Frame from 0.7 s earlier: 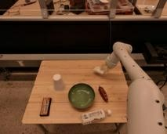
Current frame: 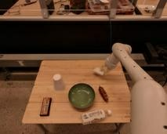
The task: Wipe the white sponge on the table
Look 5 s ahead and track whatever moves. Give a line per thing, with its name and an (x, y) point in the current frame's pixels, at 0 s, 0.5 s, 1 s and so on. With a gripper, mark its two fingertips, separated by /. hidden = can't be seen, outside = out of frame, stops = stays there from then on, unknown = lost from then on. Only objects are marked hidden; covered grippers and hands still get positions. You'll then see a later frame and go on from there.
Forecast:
white sponge: (99, 72) (100, 72) (102, 73) (103, 73) (105, 74) (106, 74) (108, 74) (109, 75) (111, 75) (111, 76) (108, 75)
robot's right gripper: (103, 71)/(102, 70) (105, 78)/(104, 77) (114, 81)/(114, 80) (130, 84)/(126, 79) (130, 82)/(126, 77) (129, 82)/(125, 77) (127, 79)/(122, 75) (122, 76)/(117, 72) (120, 75)/(115, 72) (115, 74)/(114, 73) (112, 74)/(111, 73)

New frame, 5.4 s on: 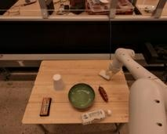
white sponge: (105, 75) (104, 75) (104, 76) (103, 76) (102, 77) (102, 77) (101, 77) (101, 78) (100, 78) (100, 79) (101, 80)
robot's right gripper: (107, 74)/(107, 74) (104, 78)/(103, 77) (104, 78)/(103, 77) (104, 78)/(103, 77) (105, 79)/(103, 77) (107, 80)/(101, 76) (107, 80)/(101, 76) (107, 80)/(101, 76) (106, 81)/(100, 77) stops

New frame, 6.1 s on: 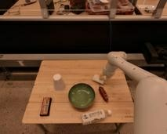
white sponge: (98, 80) (104, 77) (114, 75) (116, 72) (115, 69) (110, 69) (104, 70) (100, 74) (101, 78) (105, 80) (107, 80)
robot's right gripper: (104, 81)/(99, 77) (106, 78)/(106, 77) (119, 75)/(118, 74) (121, 73)/(120, 72) (118, 69)/(117, 68) (114, 69)/(113, 68) (107, 70)/(107, 69) (99, 73)/(99, 72) (104, 77)/(104, 77) (112, 83)/(109, 81) (112, 80)/(108, 77)

